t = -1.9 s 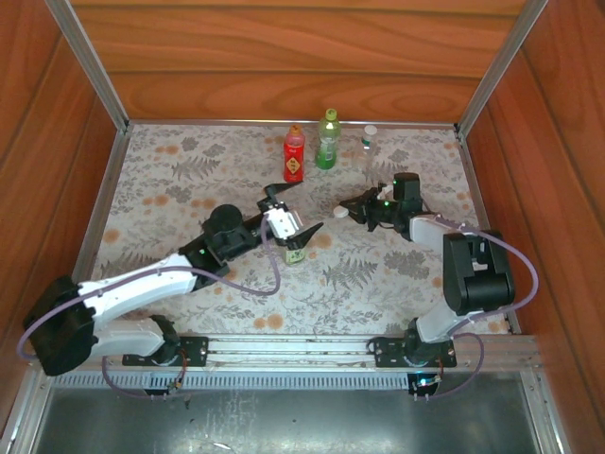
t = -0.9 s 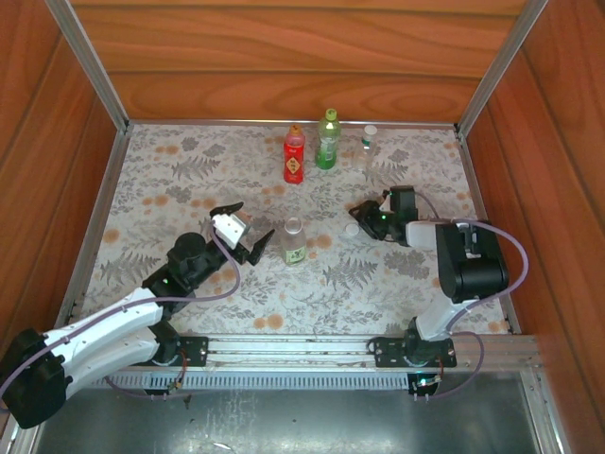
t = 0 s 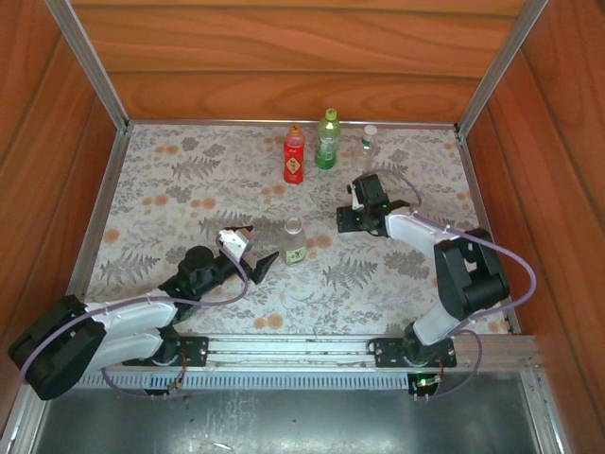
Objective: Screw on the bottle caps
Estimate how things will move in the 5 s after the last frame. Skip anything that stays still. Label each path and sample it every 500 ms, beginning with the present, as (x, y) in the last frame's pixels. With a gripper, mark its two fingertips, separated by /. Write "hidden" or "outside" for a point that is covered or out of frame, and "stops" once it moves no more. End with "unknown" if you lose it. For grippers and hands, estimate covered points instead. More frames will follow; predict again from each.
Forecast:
robot's left gripper: (254, 227)/(277, 252) (254, 225)/(278, 250) (260, 229)/(282, 255) (273, 226)/(292, 254) (289, 226)/(303, 248) (293, 228)/(303, 246) (297, 227)/(306, 245) stops
robot's right gripper: (338, 220)/(361, 218) (344, 229)/(361, 228) (346, 228)/(359, 227) (347, 227)/(359, 226) (347, 227)/(359, 227) (342, 213)/(355, 212) (314, 205)/(326, 202) (297, 221)/(309, 216) (292, 224)/(303, 217) stops

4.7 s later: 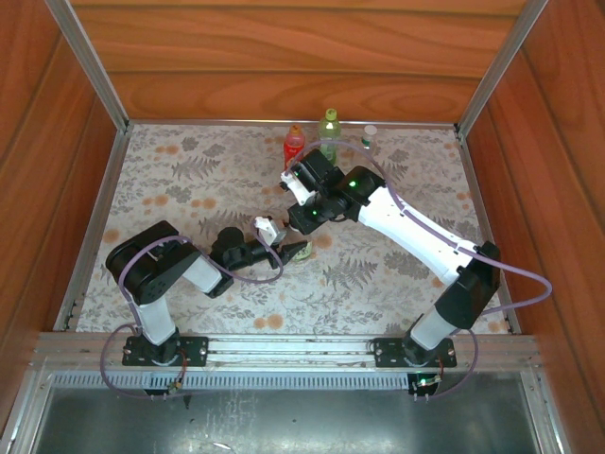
robot's right gripper: (291, 225)/(302, 217) (289, 223)/(301, 215) (291, 224)/(302, 215) (289, 221)/(301, 213) (290, 220)/(302, 211) (291, 219)/(304, 210) (292, 227)/(312, 213) (298, 216)/(320, 203) (299, 215)/(314, 208) (301, 219)/(313, 213) (299, 216)/(309, 212)

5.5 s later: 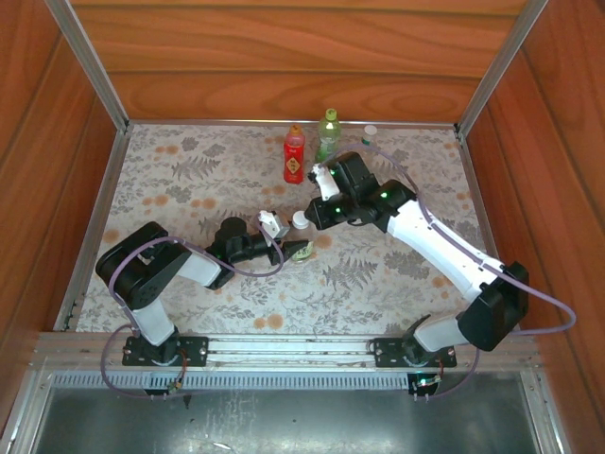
clear bottle with pale green label: (302, 240) (302, 241) (299, 249) (296, 251) (295, 250) (294, 250) (293, 251) (292, 252) (292, 252) (292, 247) (291, 240)
white bottle cap: (301, 219) (301, 221) (299, 232) (296, 232) (295, 232) (294, 232) (294, 235) (293, 237) (292, 237) hidden hidden
robot's left gripper: (299, 225)/(307, 241) (300, 226)/(307, 242) (298, 237)/(302, 256) (296, 236)/(300, 254) (296, 236)/(299, 253) (295, 234)/(299, 251) (294, 238)/(297, 257) (294, 239)/(297, 258) (294, 239)/(296, 258) (293, 239)/(296, 257) (292, 222)/(299, 239)
robot's right gripper: (305, 217)/(308, 216) (308, 232)/(321, 225) (303, 230)/(311, 213) (294, 226)/(298, 220) (298, 226)/(300, 224) (303, 244)/(310, 233) (304, 248)/(302, 224) (295, 248)/(291, 229) (295, 246)/(291, 228) (293, 244)/(291, 230) (289, 225)/(300, 217)

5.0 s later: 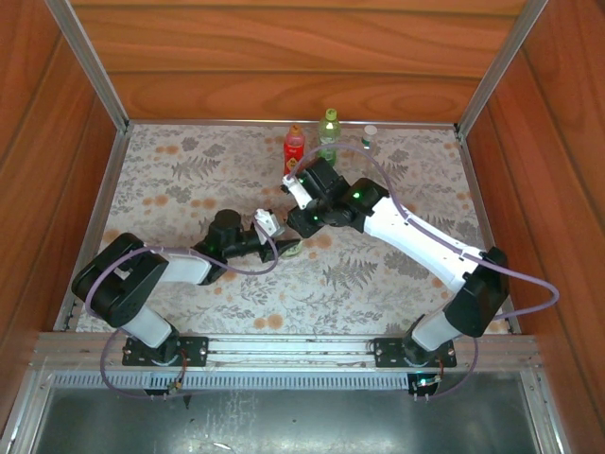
clear bottle with pale green label: (291, 240) (283, 241) (274, 243) (273, 244) (273, 244) (274, 243) (275, 245) (275, 246) (274, 245) (274, 244) (280, 247)
robot's left gripper: (292, 222)/(299, 239) (287, 226)/(294, 244) (286, 233)/(291, 252) stops
robot's right gripper: (289, 225)/(300, 217) (295, 242)/(312, 218) (302, 254)/(296, 225) (295, 251)/(288, 231) (294, 249)/(289, 234) (286, 242)/(296, 231) (295, 249)/(306, 232) (294, 251)/(297, 231) (292, 246)/(297, 233) (290, 244)/(304, 220) (278, 232)/(288, 217)

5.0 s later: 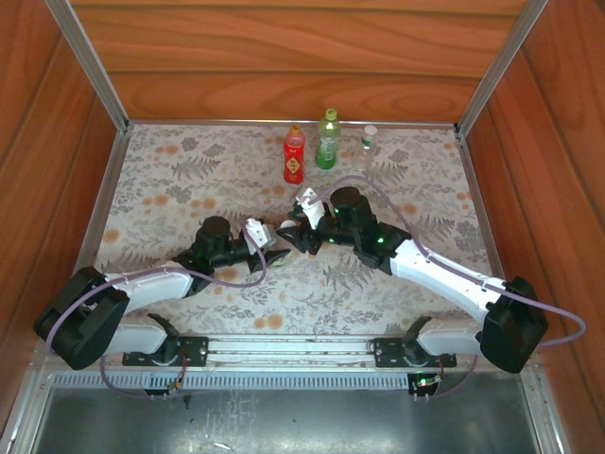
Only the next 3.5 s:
clear bottle with pale green label: (280, 247) (282, 244) (296, 198) stops
white bottle cap: (288, 228) (290, 224) hidden hidden (300, 180) stops
robot's left gripper: (282, 232)/(289, 250) (278, 224)/(291, 255) (262, 220)/(281, 248) (251, 215)/(273, 240) (195, 189)/(228, 200) (157, 203)/(191, 204) (157, 202)/(190, 201) (157, 201)/(189, 199)
robot's right gripper: (278, 232)/(288, 217) (281, 228)/(288, 217) (287, 178)/(298, 170) (285, 184)/(302, 170) (308, 170)/(337, 150) (370, 204)/(402, 197) (383, 203)/(413, 203) (382, 202)/(413, 202)

